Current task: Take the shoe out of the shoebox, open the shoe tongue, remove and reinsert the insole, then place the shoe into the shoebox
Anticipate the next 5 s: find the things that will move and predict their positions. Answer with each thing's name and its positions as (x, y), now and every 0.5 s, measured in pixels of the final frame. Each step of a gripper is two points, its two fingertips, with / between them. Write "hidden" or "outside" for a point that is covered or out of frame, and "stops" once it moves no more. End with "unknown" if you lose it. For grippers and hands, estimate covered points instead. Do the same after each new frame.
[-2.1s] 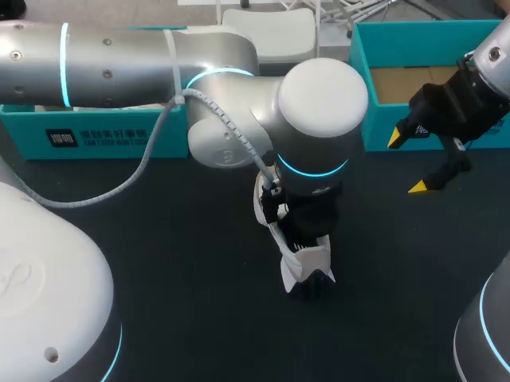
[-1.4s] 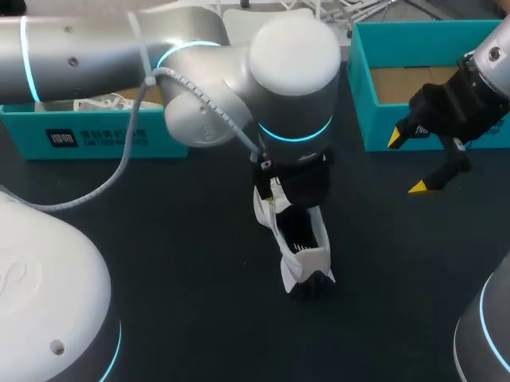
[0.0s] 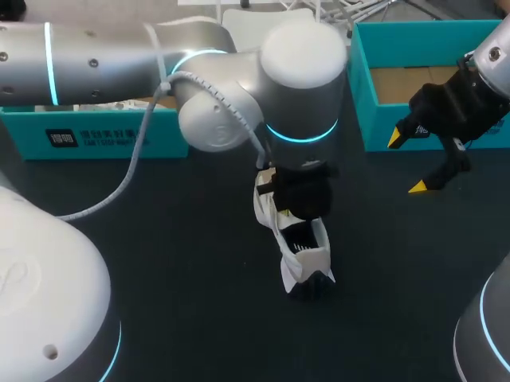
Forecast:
beige sneaker: (295, 232) (295, 232) (295, 232) (295, 232) (295, 232) (295, 232) (295, 232) (295, 232) (295, 232) (287, 207) (273, 166)
robot's left gripper: (305, 208)/(286, 213) (303, 211)/(280, 222) (295, 201)/(259, 226) (295, 208)/(271, 243) (285, 205)/(284, 245) (295, 227)/(306, 268) (306, 242)/(318, 282) (308, 258)/(319, 295) (311, 274)/(317, 296) (309, 278)/(311, 285) (279, 236)/(281, 244)

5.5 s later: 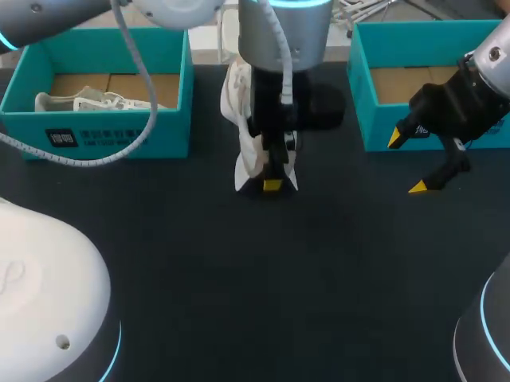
beige sneaker: (260, 126) (243, 103) (226, 80) (163, 46) (98, 27) (47, 17) (30, 14) (34, 14) (43, 11) (56, 16) (70, 24)
robot's left gripper: (270, 186)/(272, 194) (266, 177)/(268, 184) (248, 147)/(248, 154) (165, 88)/(165, 95) (86, 50)/(83, 56) (25, 31)/(23, 35) (18, 25)/(15, 30) (15, 30)/(10, 34) outside outside outside

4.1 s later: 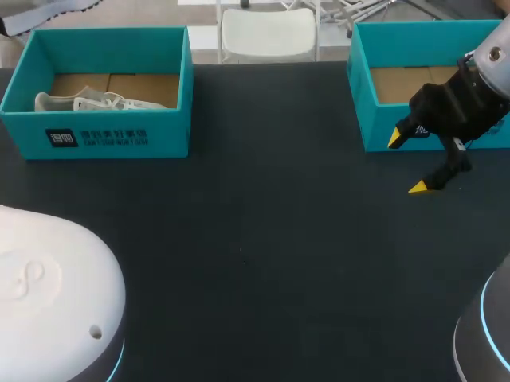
beige sneaker: (45, 10) (59, 18) (73, 25) (86, 32) (95, 35) (104, 37) (110, 57) (115, 72) (118, 74) stops
robot's left gripper: outside outside outside (13, 26)/(5, 25) (31, 25)/(23, 24) (44, 41)/(36, 40) (49, 60)/(42, 59) (58, 76)/(51, 75) (63, 81)/(56, 80) (71, 82)/(49, 78) (73, 69)/(48, 66)

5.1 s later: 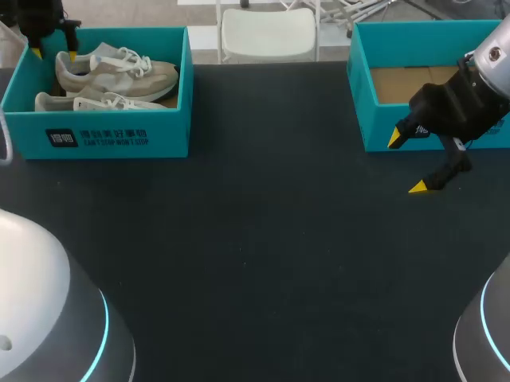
white sneaker with black logo: (101, 114) (101, 114) (101, 114) (101, 114) (101, 114) (101, 114) (101, 114) (100, 111) (92, 93) (78, 57) (68, 28)
robot's left gripper: (72, 63)/(45, 61) (49, 46)/(9, 44) (45, 48)/(4, 45) (44, 83)/(12, 80) (47, 102)/(30, 100) (55, 113)/(29, 110) (56, 126)/(32, 123) (44, 126)/(37, 125) (33, 98)/(25, 96) (6, 56)/outside outside

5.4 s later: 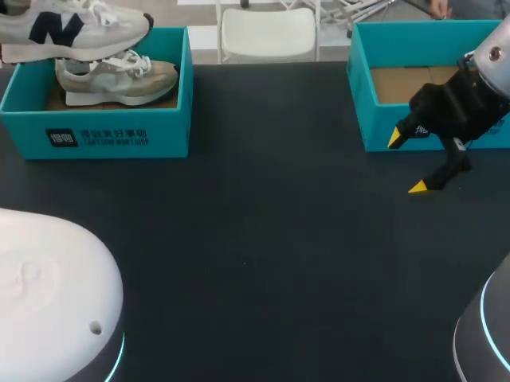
white sneaker with black logo: (70, 28) (75, 37) (108, 82) (159, 125) (189, 144) (190, 143) (215, 162) (253, 195) (278, 226) (289, 236) (288, 240)
robot's left gripper: outside outside (31, 99)/(22, 99) (76, 136)/(67, 136) (104, 158)/(95, 157) (106, 157)/(96, 157) (119, 161)/(110, 161) (168, 203)/(160, 202) (199, 231)/(191, 230) (213, 243)/(206, 243) (215, 248)/(207, 247)

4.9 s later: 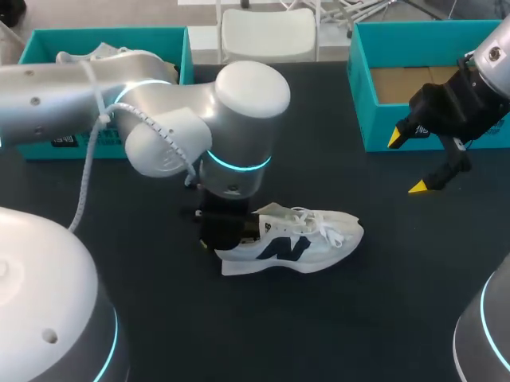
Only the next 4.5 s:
robot's left gripper: (215, 247)/(207, 247) (232, 244)/(202, 243) (238, 221)/(193, 230) (216, 208)/(172, 226) (203, 187)/(165, 216) (178, 184)/(151, 219) (160, 212)/(143, 247) (157, 223)/(148, 259) (157, 222)/(152, 258) (179, 233)/(179, 269)

